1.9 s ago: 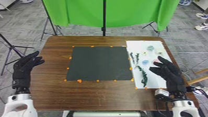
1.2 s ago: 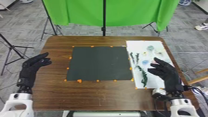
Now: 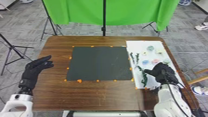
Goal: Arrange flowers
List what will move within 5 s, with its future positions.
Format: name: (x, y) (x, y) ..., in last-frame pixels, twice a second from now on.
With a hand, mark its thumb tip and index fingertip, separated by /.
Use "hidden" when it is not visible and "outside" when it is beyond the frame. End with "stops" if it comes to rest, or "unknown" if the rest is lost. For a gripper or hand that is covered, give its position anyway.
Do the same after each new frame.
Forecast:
curved dark green leafy sprig: (143, 76) (143, 76) (143, 76) (142, 76) (142, 70) (124, 62) (95, 58) (83, 59) (82, 63) (81, 66) (81, 70)
left hand: (52, 62)/(51, 57) (53, 63)/(52, 58) (54, 64)/(53, 58) (54, 64)/(53, 59) (54, 64)/(53, 59) (47, 65)/(45, 60) (46, 68)/(44, 63) (50, 69)/(49, 64) (53, 69)/(52, 64) (56, 69)/(54, 64) (57, 69)/(55, 64)
right hand: (145, 71)/(155, 66) (139, 77)/(150, 68) (138, 78)/(146, 68) (140, 77)/(145, 69) (141, 71)/(144, 63) (123, 61)/(125, 54) (93, 57)/(95, 50) (81, 58)/(83, 51) (81, 61)/(83, 55) (80, 65)/(83, 59) (76, 67)/(83, 58)

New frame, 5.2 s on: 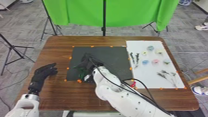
olive green branching sprig: (168, 77) (168, 77) (168, 77) (168, 77) (168, 77) (168, 75) (161, 69) (134, 55) (102, 56) (100, 60) (98, 64)
left hand: (57, 69)/(56, 64) (55, 69)/(54, 64) (51, 69)/(50, 65) stops
right hand: (73, 67)/(84, 57) (77, 64)/(85, 54) (121, 46)/(129, 39) (156, 54)/(165, 46) (163, 69)/(171, 61) (166, 72)/(172, 65) (160, 67)/(165, 62) (134, 53)/(138, 49) (102, 56)/(106, 50) (99, 60)/(103, 54) (96, 64)/(100, 59)

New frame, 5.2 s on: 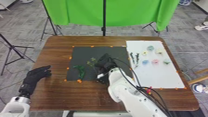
olive green branching sprig: (97, 66) (96, 67) (97, 70) stops
right hand: (95, 65)/(99, 60) (94, 66)/(99, 61) (93, 66)/(100, 61) (93, 66)/(100, 61) (95, 66)/(103, 63) (97, 69)/(105, 65) (94, 70)/(103, 67) (93, 71)/(102, 67) (92, 70)/(101, 66) (92, 69)/(101, 65) (111, 48)/(120, 44)

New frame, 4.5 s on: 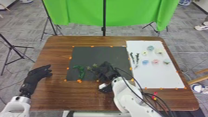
forked dark green sprig: (135, 59) hidden (135, 59) (135, 59) (135, 60) (133, 58) (131, 56) (128, 54) (117, 66) (114, 69) (112, 71)
right hand: (92, 69)/(101, 65) (111, 48)/(120, 44) (127, 50)/(136, 43) (129, 55)/(138, 47) (130, 58)/(136, 52) (129, 58)/(134, 52) (128, 56)/(132, 51) (127, 53)/(130, 49) (116, 65)/(120, 61) (112, 69)/(116, 64) (110, 71)/(114, 66)

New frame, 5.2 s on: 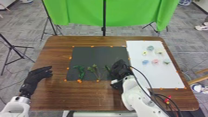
blue flower: (146, 62) (146, 62) (146, 62) (146, 62) hidden hidden hidden hidden (73, 65) (74, 68) (75, 72)
left hand: (52, 71)/(51, 67) (52, 71)/(51, 67) (52, 71)/(52, 67) (52, 71)/(52, 66) (53, 70)/(52, 66) (52, 70)/(51, 66) (48, 68)/(47, 63) (49, 67)/(47, 62) (51, 66)/(48, 60) (52, 66)/(49, 60) (53, 67)/(50, 60)
right hand: (110, 71)/(113, 66) (110, 70)/(114, 65) (118, 59)/(125, 55) (141, 57)/(145, 51) (142, 62)/(145, 56) (143, 62)/(145, 58) (134, 56)/(136, 51) (106, 59)/(107, 54) (78, 63)/(79, 56) (72, 65)/(72, 58) (71, 66)/(71, 59)

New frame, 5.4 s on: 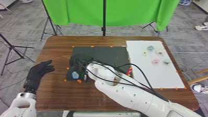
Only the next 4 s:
pink flower: (156, 61) hidden hidden (156, 61) hidden hidden (125, 23) (98, 32) (79, 47)
left hand: (53, 67)/(51, 61) (51, 68)/(49, 62) (48, 69)/(46, 63) (48, 70)/(45, 64) (48, 70)/(45, 64) (48, 70)/(45, 65) (48, 70)/(45, 64) (51, 68)/(48, 62) (52, 66)/(49, 60)
right hand: (70, 67)/(71, 60) (90, 47)/(93, 38) (110, 26)/(116, 16) (139, 46)/(146, 38) (152, 59)/(157, 53) (154, 60)/(157, 56) (137, 38)/(139, 33) (98, 33)/(100, 27) (79, 47)/(80, 41)

